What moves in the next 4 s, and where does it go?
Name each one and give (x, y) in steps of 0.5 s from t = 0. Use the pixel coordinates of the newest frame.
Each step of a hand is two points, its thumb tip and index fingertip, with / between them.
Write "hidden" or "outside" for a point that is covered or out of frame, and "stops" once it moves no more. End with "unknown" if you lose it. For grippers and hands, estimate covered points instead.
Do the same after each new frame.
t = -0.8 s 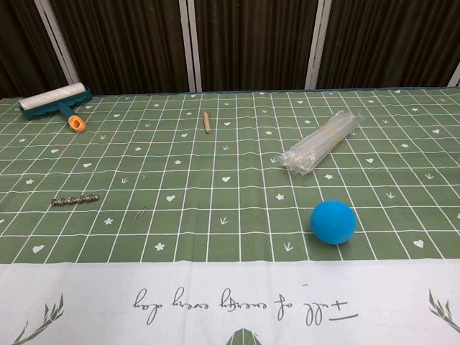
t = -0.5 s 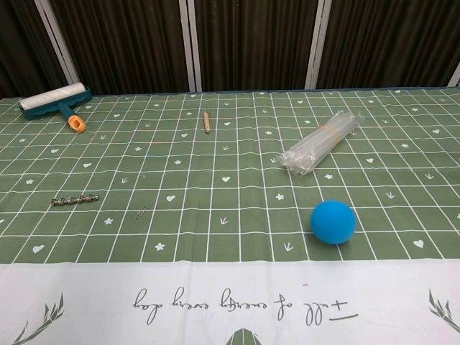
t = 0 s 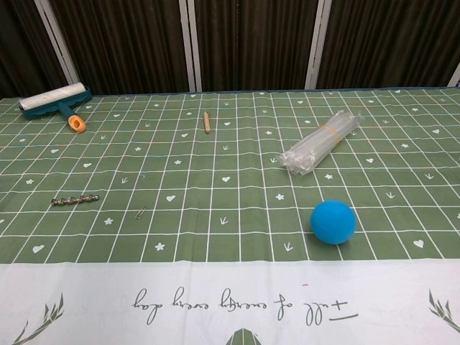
beaded metal magnetic rod: (75, 201) (75, 201) (75, 201) (75, 201) (76, 201) (92, 179) (119, 173) (132, 177) (141, 186)
left robot hand: outside (71, 191)/(75, 178) (86, 196)/(88, 185) (94, 201)/(95, 191) (97, 202)/(98, 196) (112, 178)/(114, 171) (130, 160)/(131, 154) (139, 160)/(140, 155) (149, 171)/(150, 166)

